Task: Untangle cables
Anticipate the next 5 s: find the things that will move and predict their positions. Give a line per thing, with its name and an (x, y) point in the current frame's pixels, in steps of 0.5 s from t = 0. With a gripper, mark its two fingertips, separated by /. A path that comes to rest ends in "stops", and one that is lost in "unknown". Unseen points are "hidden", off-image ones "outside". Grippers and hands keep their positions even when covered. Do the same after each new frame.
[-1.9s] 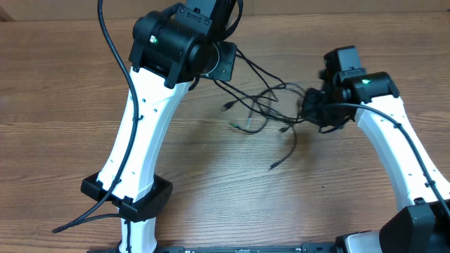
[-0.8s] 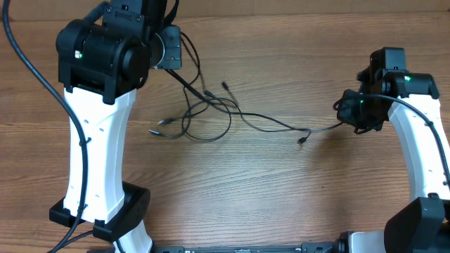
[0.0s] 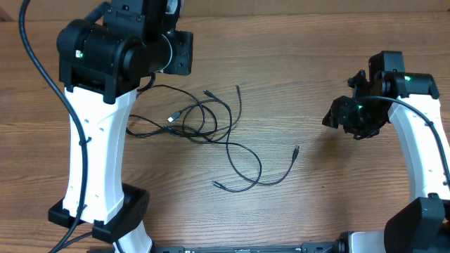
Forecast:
black cable with white USB plug: (218, 138) (218, 138) (218, 138) (218, 138) (222, 138) (231, 139) (238, 139) stops
black cable with silver plugs: (170, 118) (170, 118) (170, 118) (170, 118) (175, 115) (188, 109) (205, 112) (207, 114) stops
thin black cable with black plugs: (236, 138) (236, 136) (236, 136) (236, 136) (237, 136) (240, 136) (246, 134) stops
robot's left gripper: (168, 52)/(189, 54) (133, 122)/(157, 121) (101, 128)/(132, 113) (107, 110)/(139, 104) (129, 114)/(139, 113) (173, 102)/(173, 102) (212, 104)/(212, 104) (216, 106)/(216, 106) (216, 100)/(216, 100) stops
robot's right gripper: (325, 124)/(343, 129) (335, 136)/(359, 144) (320, 124)/(353, 133) (281, 126)/(312, 125) (281, 123)/(308, 122) (276, 114)/(304, 112) (241, 123)/(267, 116) (235, 115)/(260, 99) (226, 116)/(245, 98) (227, 114)/(241, 101) (235, 111)/(235, 111)

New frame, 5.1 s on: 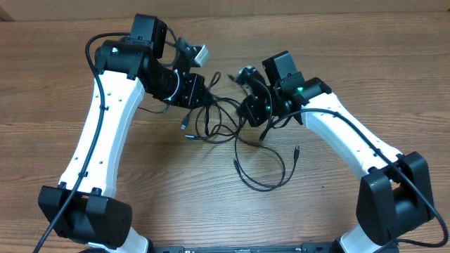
black cable with white USB plug: (238, 138) (259, 130) (292, 119) (324, 107) (351, 105) (373, 108) (391, 112) (394, 116) (397, 121) stops
black cable with silver plugs: (209, 111) (193, 107) (181, 104) (168, 102) (165, 104) (168, 110) (171, 115) (172, 115) (173, 115) (197, 96) (220, 98)
thin black cable with black plugs: (247, 136) (250, 141) (226, 139) (203, 136) (194, 136) stops
robot's left gripper: (210, 101)/(210, 101) (159, 100)/(159, 100) (121, 91)/(122, 91) (108, 88)/(108, 88) (86, 81)/(86, 81) (147, 87)/(147, 87) (145, 93)/(146, 93) (145, 94)/(146, 94) (145, 94)/(146, 94) (179, 77)/(179, 77) (227, 73)/(227, 73)
robot's right gripper: (242, 111)/(242, 111) (333, 95)/(333, 95) (410, 82)/(410, 82) (423, 90)/(423, 90) outside (442, 86)/(442, 86) outside outside (438, 71)/outside (384, 82)/(412, 106) (342, 82)/(371, 95)

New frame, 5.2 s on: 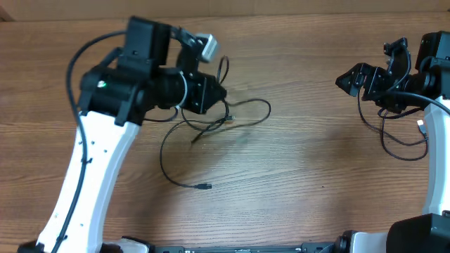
black cable with silver plugs: (225, 107) (227, 125) (229, 143) (231, 153) (231, 153) (231, 153) (231, 153) (230, 153) (229, 153) (233, 151) (273, 121)
thin black cable with black plugs: (194, 136) (194, 136) (194, 136) (194, 136) (194, 136) (194, 136) (194, 136) (194, 136) (194, 136) (194, 136) (204, 135)
robot's left gripper: (225, 93)/(225, 93) (249, 118)/(250, 118) (196, 114)/(219, 116) (132, 119)/(162, 112) stops
robot's right gripper: (338, 83)/(367, 95) (336, 86)/(365, 98) (321, 104)/(350, 115) (271, 133)/(301, 135) (260, 148)/(292, 151) (262, 157)/(284, 163) (261, 158)/(277, 164) (266, 161)/(272, 163) (268, 161)/(271, 162) (270, 160)/(270, 160) (328, 94)/(328, 94)

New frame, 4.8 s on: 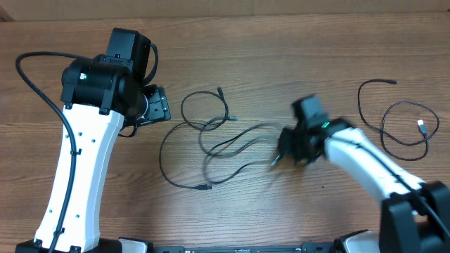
black cable with silver plugs: (238, 149) (316, 108) (380, 81) (339, 47) (362, 37) (406, 77) (399, 128) (403, 139) stops
thin black cable with black plugs: (194, 136) (231, 134) (273, 131) (267, 131) (269, 134) stops
robot's right gripper: (284, 147)/(284, 147) (400, 68)/(400, 68) (433, 65)/(433, 66) (374, 22)/(374, 22) (411, 22)/(411, 22) outside (446, 79)/outside (361, 78)/(385, 100) (292, 110)/(323, 109) (275, 128)/(300, 116) (275, 139)/(299, 127)

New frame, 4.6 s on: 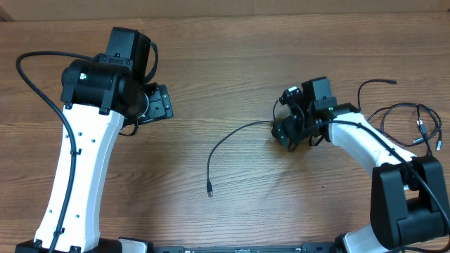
thin black cable with black plugs: (269, 134) (268, 135) (268, 137) (269, 140) (270, 142) (270, 143) (270, 143) (270, 143) (279, 135) (321, 98) (373, 64)
robot's left gripper: (131, 119)/(164, 110) (131, 119)/(164, 110) (131, 120)/(164, 111) (131, 120)/(164, 111) (131, 120)/(164, 111) (131, 120)/(164, 111) (131, 119)/(164, 111) (146, 117)/(186, 116) (150, 115)/(189, 116) stops
robot's right gripper: (275, 132)/(299, 120) (276, 143)/(299, 131) (284, 140)/(292, 137) (287, 141)/(287, 141) (287, 124)/(287, 124) (321, 71)/(330, 72) (278, 118)/(295, 113) (270, 136)/(285, 131) (278, 140)/(278, 140) (295, 102)/(295, 102) (426, 23)/(426, 23)

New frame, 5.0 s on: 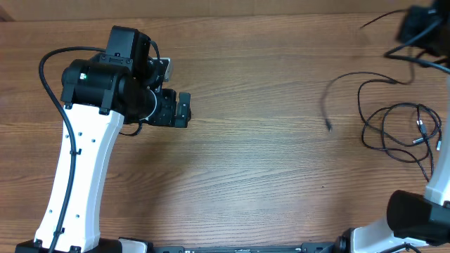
thin black cable with black plugs: (373, 63) (383, 82) (393, 101) (383, 106) (376, 109) stops
robot's left gripper: (151, 115)/(190, 116) (151, 114)/(190, 115) (151, 115)/(190, 116) (152, 109)/(191, 111) (137, 125)/(177, 121) (127, 156)/(168, 151) (112, 165)/(154, 156) (108, 183)/(150, 174) (108, 186)/(150, 177) stops
robot's right gripper: (417, 25)/(417, 25) outside outside (404, 59)/(431, 83) (307, 86)/(344, 89) (303, 119)/(338, 125) (316, 135)/(353, 139) (320, 137)/(357, 140) (323, 134)/(361, 138) (338, 122)/(379, 120) (334, 136)/(373, 130)

